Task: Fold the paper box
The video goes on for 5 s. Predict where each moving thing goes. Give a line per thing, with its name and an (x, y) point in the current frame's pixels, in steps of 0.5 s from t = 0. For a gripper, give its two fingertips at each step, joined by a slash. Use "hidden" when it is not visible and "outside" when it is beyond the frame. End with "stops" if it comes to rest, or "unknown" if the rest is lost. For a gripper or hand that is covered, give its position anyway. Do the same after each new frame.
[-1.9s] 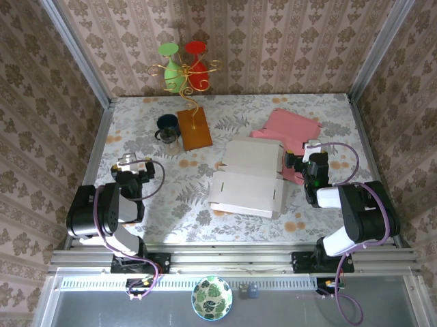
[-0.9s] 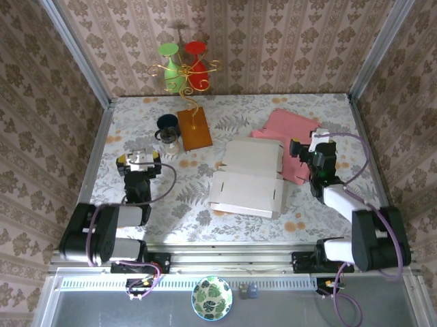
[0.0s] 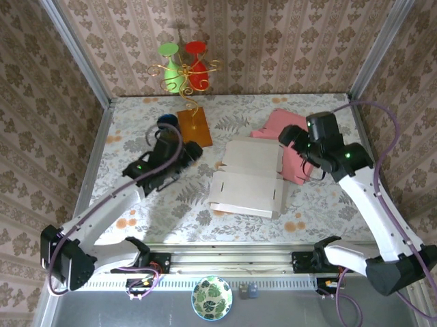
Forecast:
white cardboard box: (249, 178) (249, 178) (249, 178) (249, 177) (249, 174) (250, 174) (250, 174) (252, 169) (251, 156) (251, 148) (250, 144)
robot's left gripper: (182, 164)/(197, 150) (208, 211)/(217, 198) (220, 216)/(227, 202) (222, 208)/(226, 197) (223, 197)/(223, 195) (225, 208)/(228, 200) (226, 209)/(229, 201) (230, 200)/(230, 199) (231, 177)/(231, 176) (233, 160)/(233, 160) (233, 158)/(233, 158)
robot's right gripper: (286, 135)/(307, 149) (267, 178)/(280, 190) (263, 185)/(272, 198) (263, 188)/(271, 201) (264, 188)/(270, 203) (265, 190)/(271, 205) (265, 189)/(271, 204) (265, 188)/(271, 203) (272, 179)/(273, 193) (262, 167)/(263, 180) (257, 159)/(257, 167)

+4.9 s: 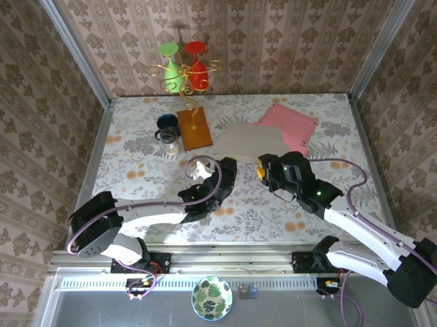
white cardboard box: (250, 144) (250, 142) (246, 130) (250, 131) (253, 140) (254, 151) (255, 159) (253, 165) (251, 168) stops
robot's left gripper: (233, 158)/(233, 158) (233, 157)/(233, 157) (214, 148)/(222, 133) (164, 133)/(183, 133) (200, 136)/(218, 150) (212, 136)/(225, 148) (225, 144)/(225, 144) (225, 156)/(225, 156) (221, 157)/(221, 157) (221, 157)/(221, 157) (216, 156)/(216, 156)
robot's right gripper: (258, 159)/(258, 168) (255, 159)/(255, 159) (256, 116)/(256, 116) (263, 108)/(263, 109) (264, 127)/(264, 128) (264, 132)/(264, 133) (265, 131)/(265, 132) (255, 124)/(255, 132) (250, 127)/(251, 135) stops

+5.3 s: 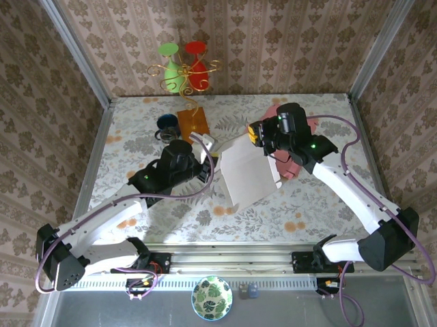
white cardboard box: (248, 169) (245, 177) (243, 181) (243, 180) (245, 174) (245, 170) (244, 170) (246, 175) (247, 187) (242, 190) (242, 188)
robot's left gripper: (216, 156)/(216, 156) (198, 148)/(212, 156) (187, 143)/(199, 142) (203, 146)/(213, 139) (212, 156)/(221, 142) (212, 143)/(218, 131) (217, 144)/(218, 142) (214, 150)/(223, 143) (176, 157)/(186, 153) (176, 183)/(180, 183) (188, 191)/(195, 193)
robot's right gripper: (249, 129)/(250, 133) (249, 139)/(249, 140) (246, 145)/(246, 145) (245, 145)/(245, 145) (254, 133)/(254, 133) (256, 135)/(256, 136) (257, 135)/(257, 136) (255, 139)/(255, 140) (243, 150)/(243, 151) (235, 160)/(235, 161) (231, 160)/(232, 160)

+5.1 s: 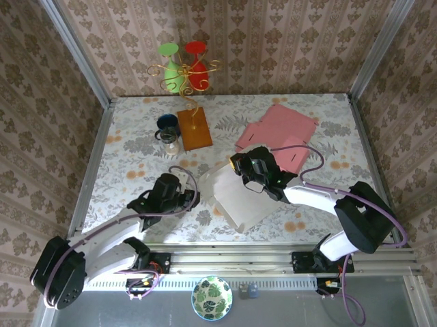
white cardboard box: (242, 188) (242, 187) (242, 184) (240, 183) (240, 183) (240, 183) (241, 181) (242, 181) (239, 181) (237, 181) (236, 181)
robot's left gripper: (192, 192)/(198, 194) (190, 189)/(197, 192) (193, 193)/(200, 196) (184, 190)/(192, 193) (189, 194)/(197, 198) (197, 193)/(204, 198) (201, 192)/(206, 196) (203, 190)/(208, 193) (205, 184)/(210, 188) (203, 182)/(209, 185) (201, 180)/(207, 182)

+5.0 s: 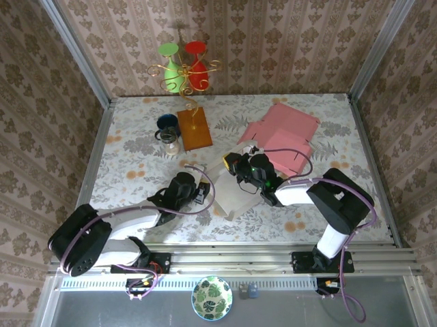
white cardboard box: (236, 181) (233, 181) (232, 182) (231, 182) (231, 182) (232, 182) (232, 182) (230, 183) (230, 184) (229, 178) (229, 160)
robot's left gripper: (201, 180)/(207, 182) (199, 178)/(206, 180) (200, 174)/(203, 175) (202, 173)/(202, 173) (201, 171)/(203, 171) (202, 169)/(205, 170) (203, 170)/(203, 170) (203, 167)/(204, 167) (203, 166)/(204, 166) (203, 163)/(203, 163) (198, 150)/(198, 150)
robot's right gripper: (223, 157)/(223, 158) (223, 158)/(223, 158) (223, 158)/(223, 158) (224, 157)/(224, 157) (224, 156)/(224, 156) (225, 156)/(225, 156) (225, 156)/(225, 156) (226, 156)/(226, 156) (226, 156)/(226, 157) (227, 152)/(231, 165) (262, 115)/(269, 128)

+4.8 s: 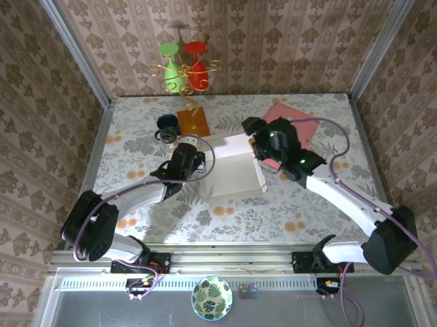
white cardboard box: (229, 166) (229, 151) (229, 144) stops
robot's left gripper: (199, 153)/(199, 153) (198, 146)/(198, 146) (201, 143)/(202, 143) (204, 142)/(204, 142) (204, 141)/(204, 141) (205, 141)/(205, 141) stops
robot's right gripper: (244, 124)/(250, 140) (278, 119)/(285, 126) (266, 123)/(272, 126) (260, 117)/(266, 118) (256, 117)/(262, 118) (254, 118)/(261, 118) (254, 117)/(261, 116) (260, 115)/(267, 114) (255, 117)/(262, 116) stops

